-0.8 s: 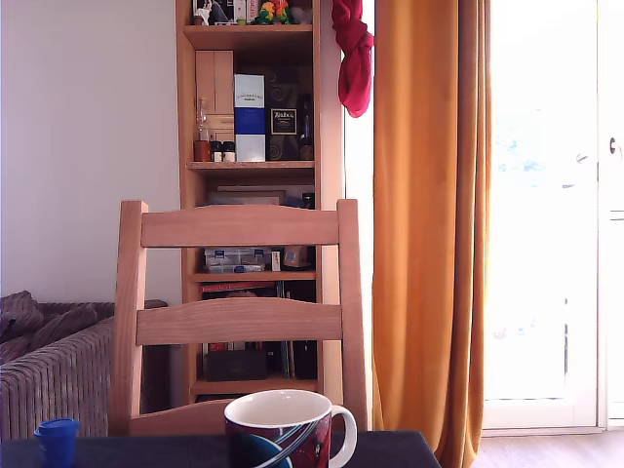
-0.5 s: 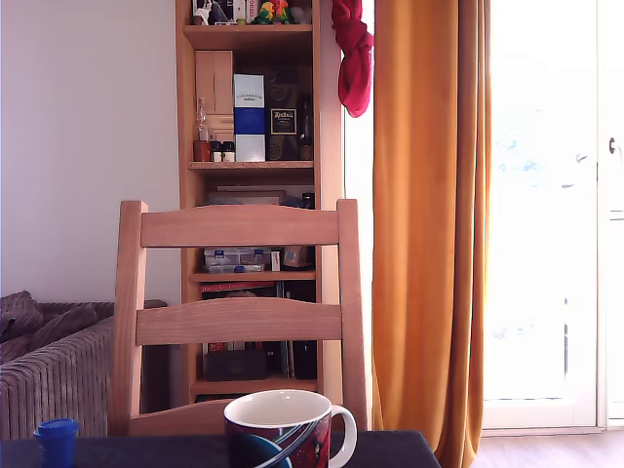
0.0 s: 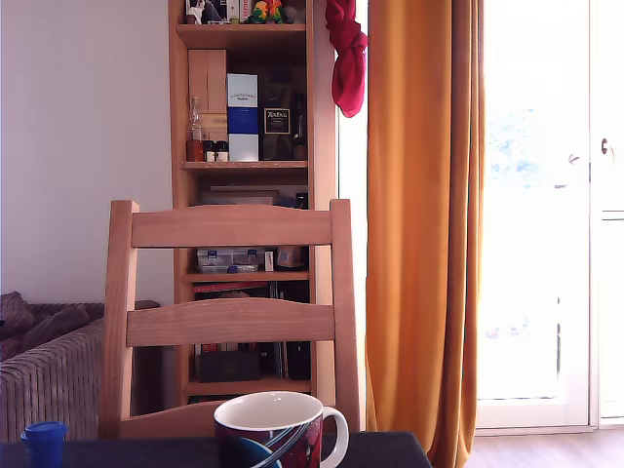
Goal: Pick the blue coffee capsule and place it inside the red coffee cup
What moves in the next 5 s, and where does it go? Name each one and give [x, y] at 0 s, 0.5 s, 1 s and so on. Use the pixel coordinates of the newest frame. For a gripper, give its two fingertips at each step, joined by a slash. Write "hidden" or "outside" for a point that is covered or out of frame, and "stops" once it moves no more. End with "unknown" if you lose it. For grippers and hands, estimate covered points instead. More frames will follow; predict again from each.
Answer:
blue coffee capsule: [45, 448] [45, 448] [45, 448] [45, 448] [45, 448] [58, 433] [86, 401] [115, 369] [169, 364] [230, 366] hidden
gripper: outside outside outside/[55, 336] [25, 379]/[95, 363] [29, 441]/[99, 427] [19, 466]/[83, 457] [28, 462]/[64, 457] [101, 406]/[132, 392] [200, 357]/[228, 340] [233, 378]/[265, 361] [236, 381]/[283, 357]

